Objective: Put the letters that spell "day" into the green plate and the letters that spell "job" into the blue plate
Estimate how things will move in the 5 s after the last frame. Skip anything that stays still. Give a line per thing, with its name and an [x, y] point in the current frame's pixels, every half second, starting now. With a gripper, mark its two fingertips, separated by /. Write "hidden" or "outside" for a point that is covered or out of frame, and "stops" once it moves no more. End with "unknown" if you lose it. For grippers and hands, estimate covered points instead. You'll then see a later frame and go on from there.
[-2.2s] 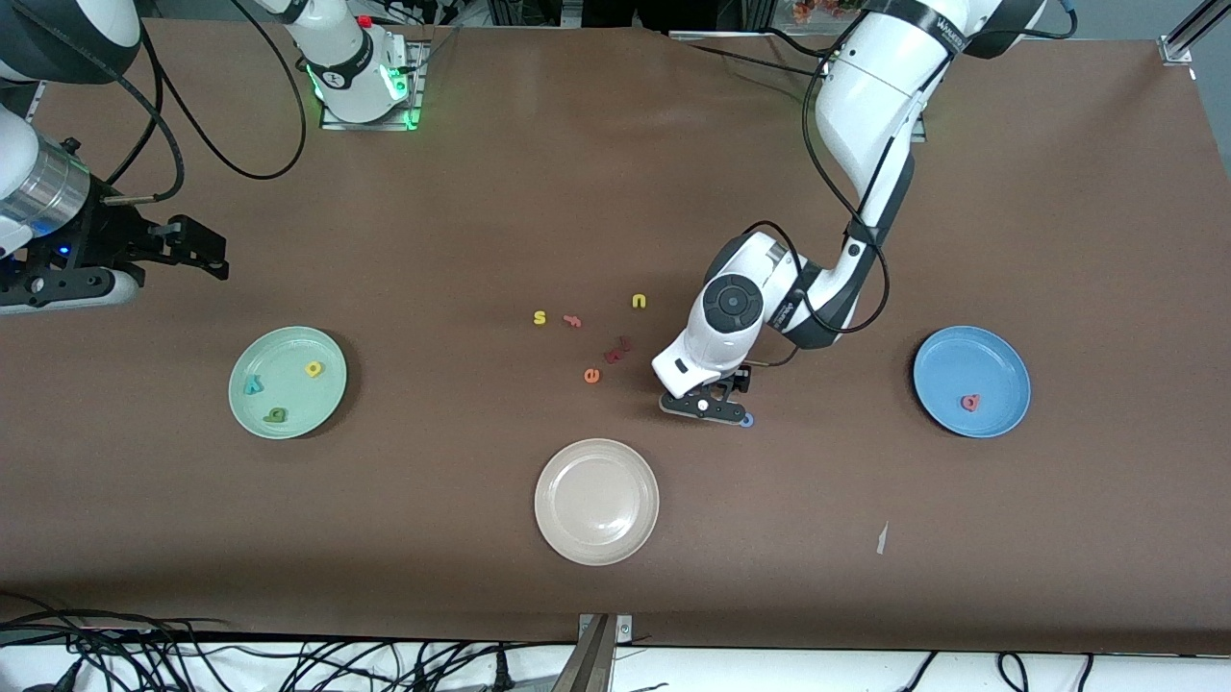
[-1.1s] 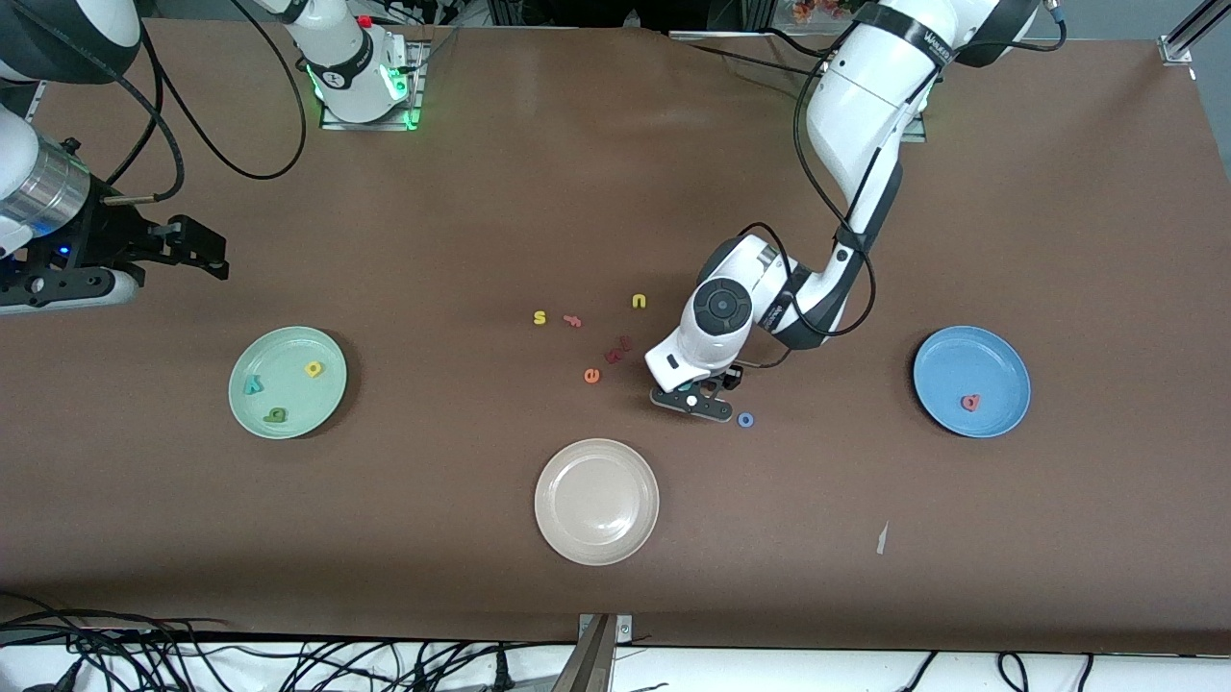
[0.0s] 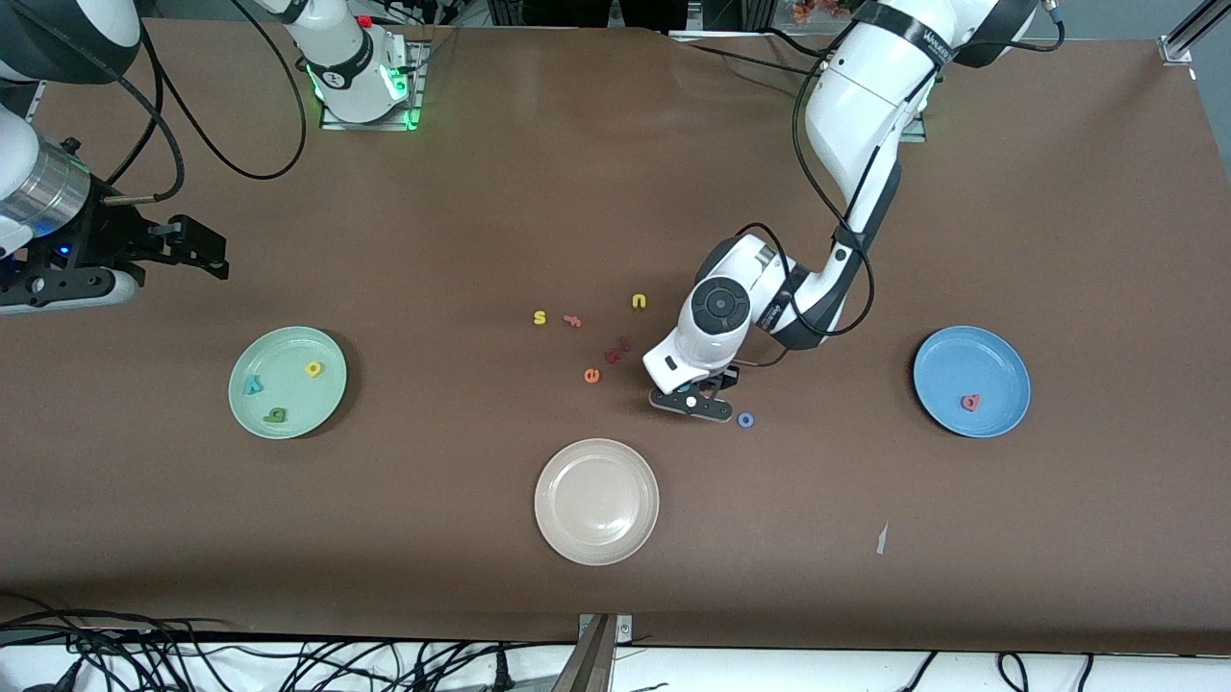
robot's left gripper: [678, 372]/[704, 377] [681, 373]/[698, 376] [684, 374]/[696, 377] [687, 375]/[694, 376] [688, 376]/[694, 377] [728, 379]/[734, 379] [835, 388]/[841, 390] [937, 385]/[944, 387] [973, 371]/[989, 373] [908, 384]/[961, 388] [769, 403]/[820, 394]

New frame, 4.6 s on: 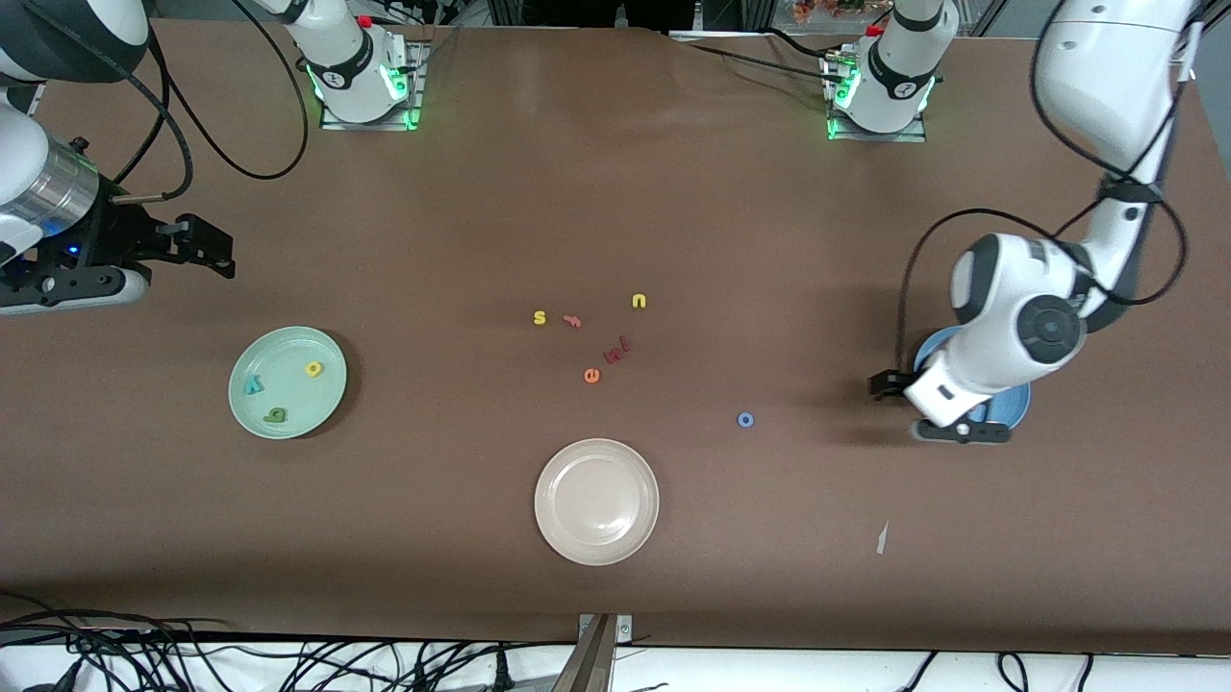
blue letter o: [744, 419] [744, 419] hidden hidden hidden hidden hidden hidden hidden hidden [948, 394]
robot's left gripper: [883, 386]/[938, 389] [757, 407]/[807, 396] [733, 422]/[778, 404] [726, 418]/[764, 402] [732, 416]/[760, 405] [738, 414]/[755, 407] [741, 415]/[755, 409] [837, 410]/[853, 407] [943, 398]/[960, 398] [950, 380]/[975, 379] [985, 381]/[1040, 375]

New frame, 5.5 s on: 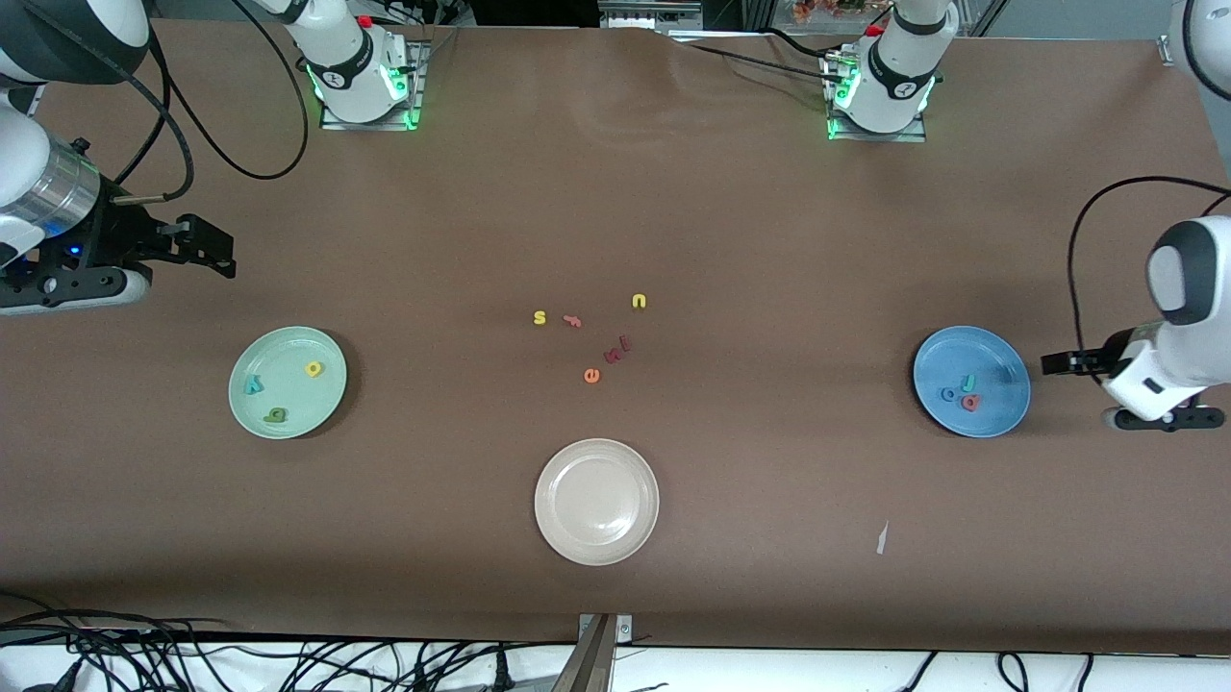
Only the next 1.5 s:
robot's left gripper: [1048, 359]/[1110, 355] [1074, 345]/[1135, 340] [1056, 295]/[1124, 289] [1031, 281]/[1104, 276]

